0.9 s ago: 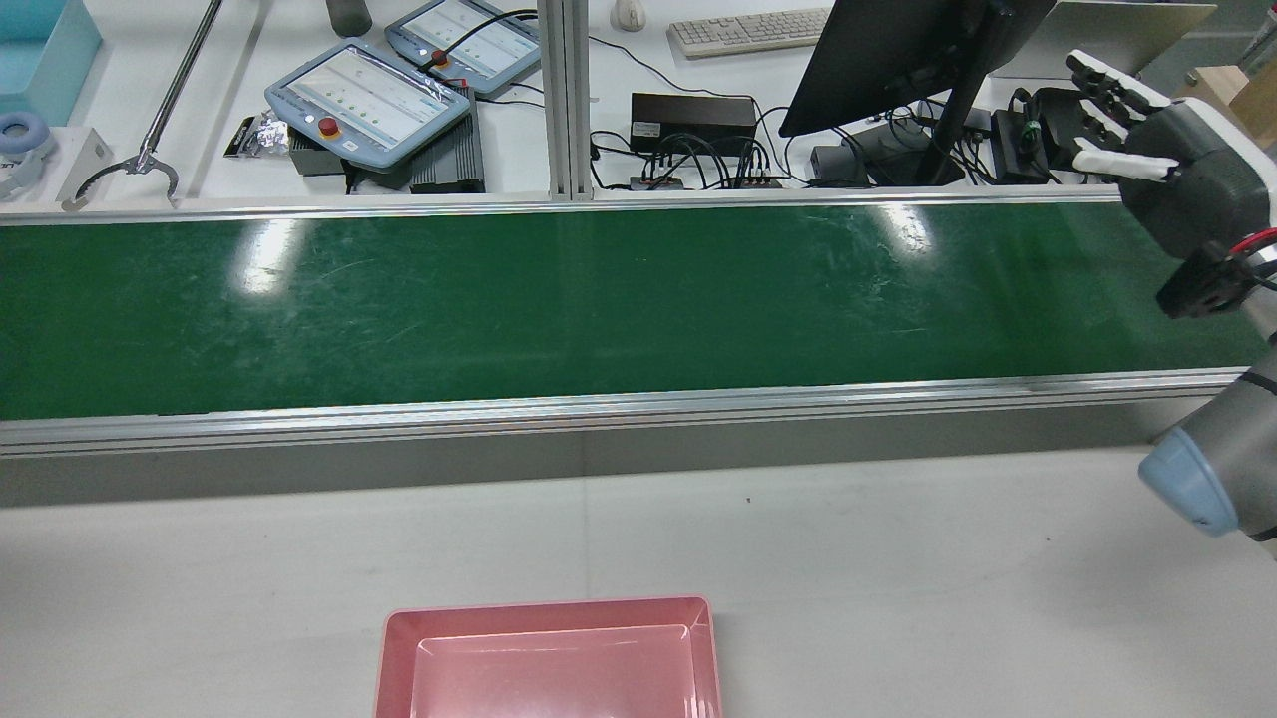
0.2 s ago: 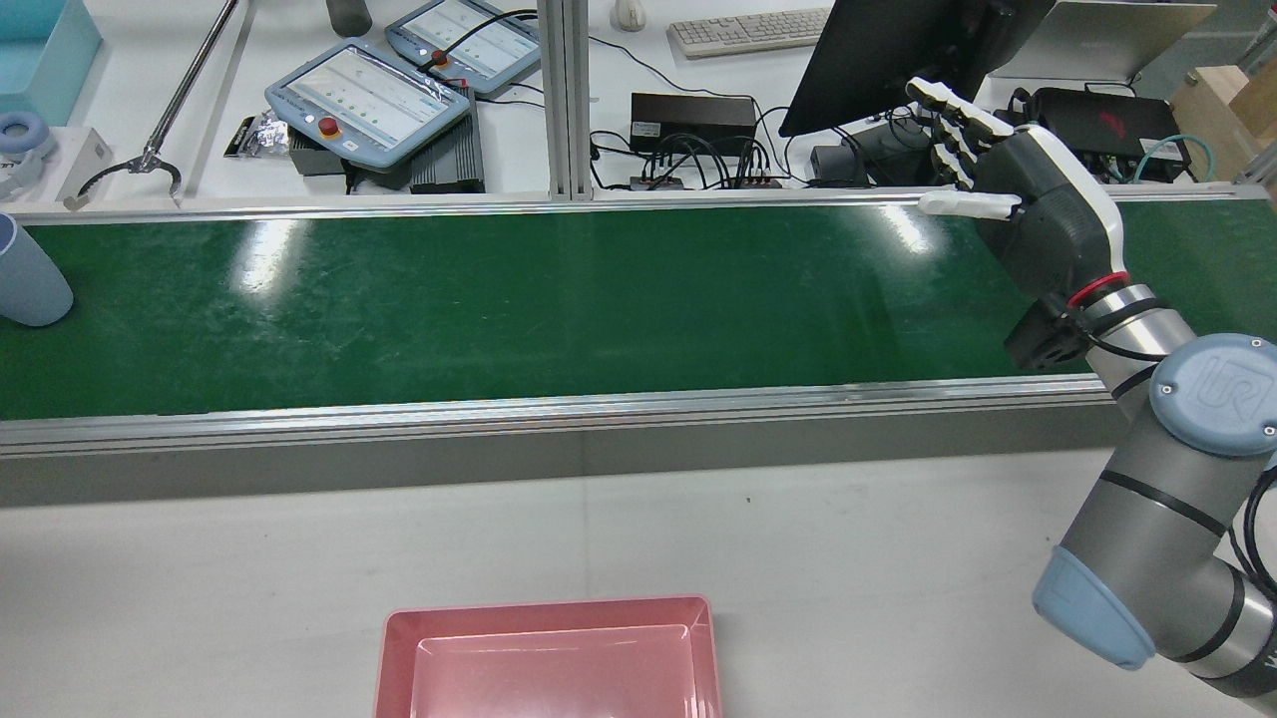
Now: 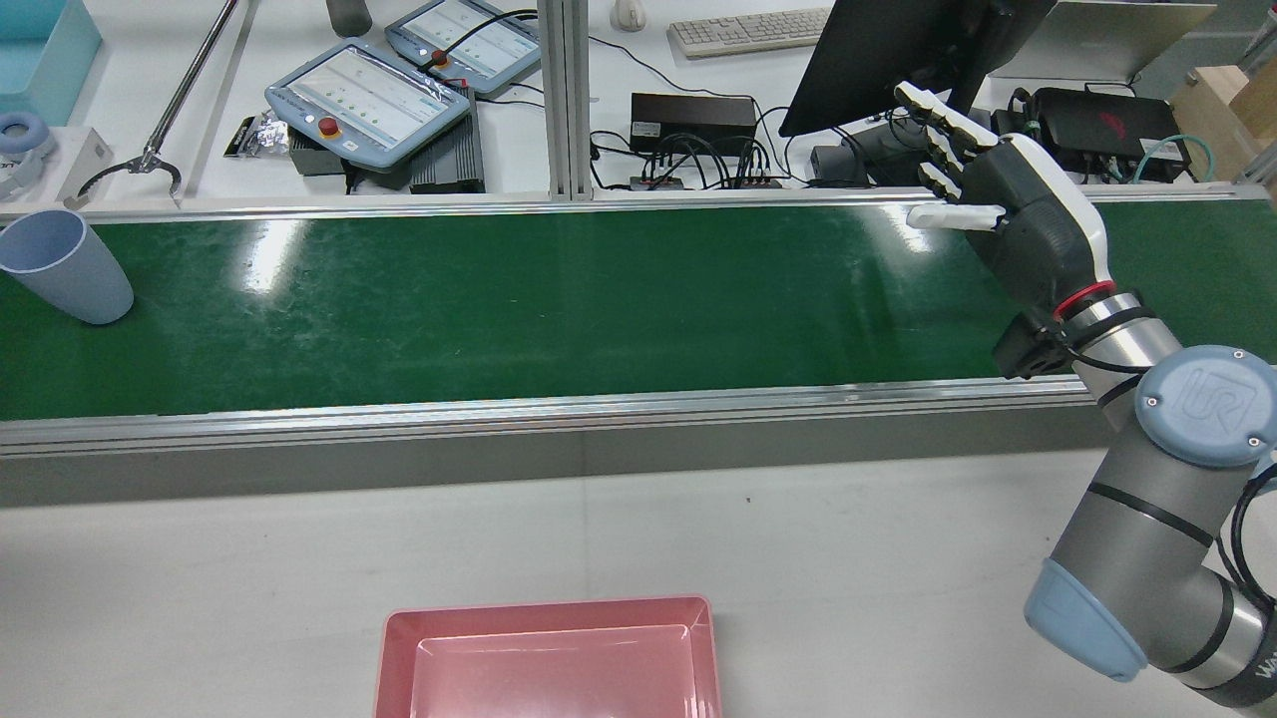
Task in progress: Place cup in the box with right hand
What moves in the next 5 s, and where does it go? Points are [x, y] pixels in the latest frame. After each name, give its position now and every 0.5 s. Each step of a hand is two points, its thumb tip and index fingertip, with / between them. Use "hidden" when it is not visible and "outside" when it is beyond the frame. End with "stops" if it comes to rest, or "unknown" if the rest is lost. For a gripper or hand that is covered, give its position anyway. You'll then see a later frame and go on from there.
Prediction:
blue plastic cup: [66, 265] [188, 261] [307, 257] [424, 254] [540, 251] [654, 248] [763, 244] [870, 242] [923, 241] [962, 230] [934, 241]
five-fingered robot hand: [910, 217]/[900, 88] [904, 229]/[892, 114] [924, 249]/[904, 138] [927, 250]/[910, 133] [929, 256]/[912, 137] [925, 270]/[906, 159] [923, 274]/[904, 163] [922, 277]/[904, 167] [911, 267]/[917, 200] [935, 240]/[921, 185] [903, 245]/[874, 181]

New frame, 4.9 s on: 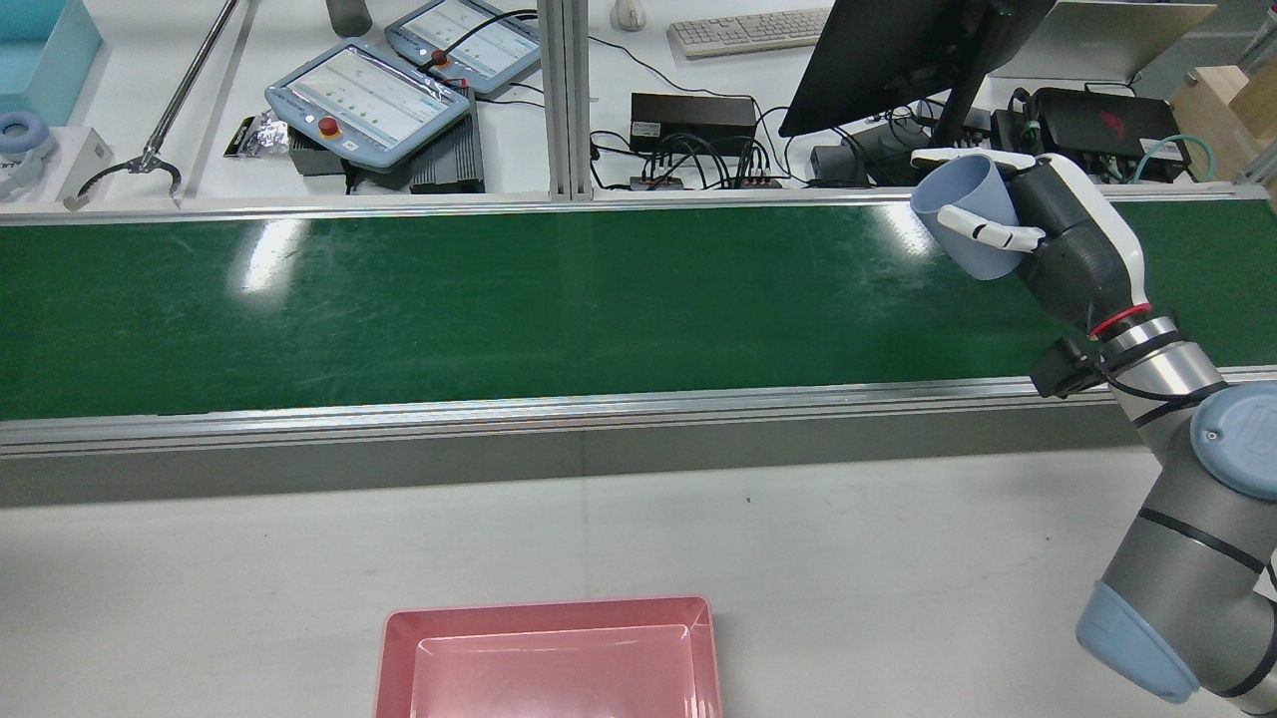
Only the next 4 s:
blue plastic cup: [970, 215] [826, 317] [678, 481] [611, 600] [549, 654] [528, 653] [508, 652] stops
five-fingered robot hand: [940, 213]/[914, 156] [794, 341]/[754, 257] [645, 531]/[605, 429] [571, 658]/[535, 546] [587, 716]/[523, 511] [713, 577]/[651, 387] [839, 438]/[778, 264] [1044, 326]/[984, 174] [1275, 223]/[1215, 94]

